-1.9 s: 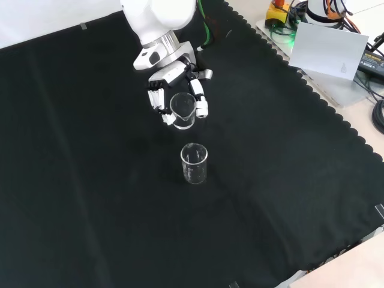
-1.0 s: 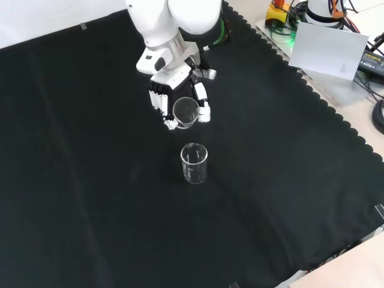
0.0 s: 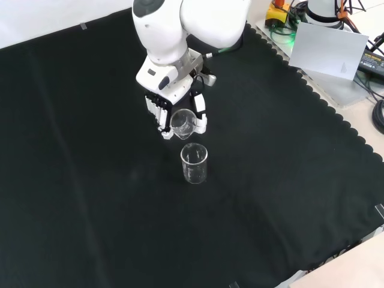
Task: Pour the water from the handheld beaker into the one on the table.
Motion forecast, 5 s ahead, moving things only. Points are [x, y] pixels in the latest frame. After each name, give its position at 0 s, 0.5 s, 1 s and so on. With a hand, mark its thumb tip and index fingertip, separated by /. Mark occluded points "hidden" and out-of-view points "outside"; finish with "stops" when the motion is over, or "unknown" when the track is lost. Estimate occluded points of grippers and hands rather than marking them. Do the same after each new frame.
clear glass beaker: [184, 122] [186, 123] [189, 123] [191, 124] [193, 124] [194, 125] [196, 125] [199, 126] [200, 126] stops
white five-fingered robot hand: [199, 130]/[170, 136] [201, 130]/[173, 137] [204, 130]/[176, 137] [206, 130]/[178, 138] [207, 131]/[179, 138] [208, 131]/[181, 138] [210, 131]/[182, 138] [213, 131]/[184, 138] [214, 132]/[186, 139] stops

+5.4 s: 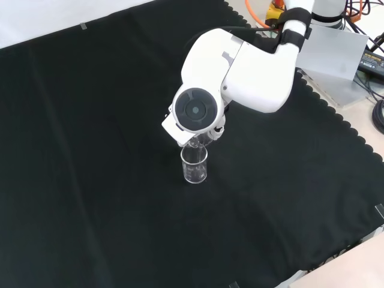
clear glass beaker: [200, 130] [200, 131] hidden hidden hidden hidden hidden hidden [194, 120] [189, 116] [185, 114]
white five-fingered robot hand: [214, 136]/[185, 142] [215, 137]/[186, 142] [215, 137]/[186, 142] [214, 138]/[185, 143] [213, 138]/[184, 142] [212, 136]/[183, 141] [213, 133]/[183, 138] [212, 130]/[182, 136] [210, 127]/[180, 134] [205, 124]/[176, 130] [202, 121]/[172, 128]

